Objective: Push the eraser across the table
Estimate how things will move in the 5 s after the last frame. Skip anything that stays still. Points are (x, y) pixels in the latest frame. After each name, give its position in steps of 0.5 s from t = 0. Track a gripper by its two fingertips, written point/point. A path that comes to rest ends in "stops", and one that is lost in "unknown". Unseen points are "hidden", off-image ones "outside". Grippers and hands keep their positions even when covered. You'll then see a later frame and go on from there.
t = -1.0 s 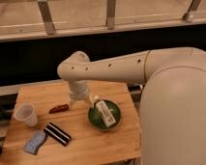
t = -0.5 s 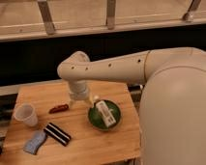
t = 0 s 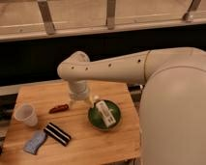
black eraser with white stripes: (57, 134) (57, 134) (57, 134) (57, 134) (57, 134) (57, 134) (57, 134) (56, 135) (49, 138) (44, 140) (38, 140)
blue sponge: (35, 142) (35, 142) (35, 142) (35, 142) (35, 142) (35, 142) (35, 142) (35, 142) (34, 144) (30, 146) (26, 148)
robot's right gripper: (72, 108)/(92, 106) (72, 108)/(92, 106) (78, 108)/(87, 107) (80, 108)/(82, 107) (63, 111)/(65, 110) (60, 111)/(62, 111) (66, 118)/(67, 118) (66, 128)/(67, 127) (60, 136)/(61, 136) (46, 139)/(48, 139) (44, 135)/(45, 135)

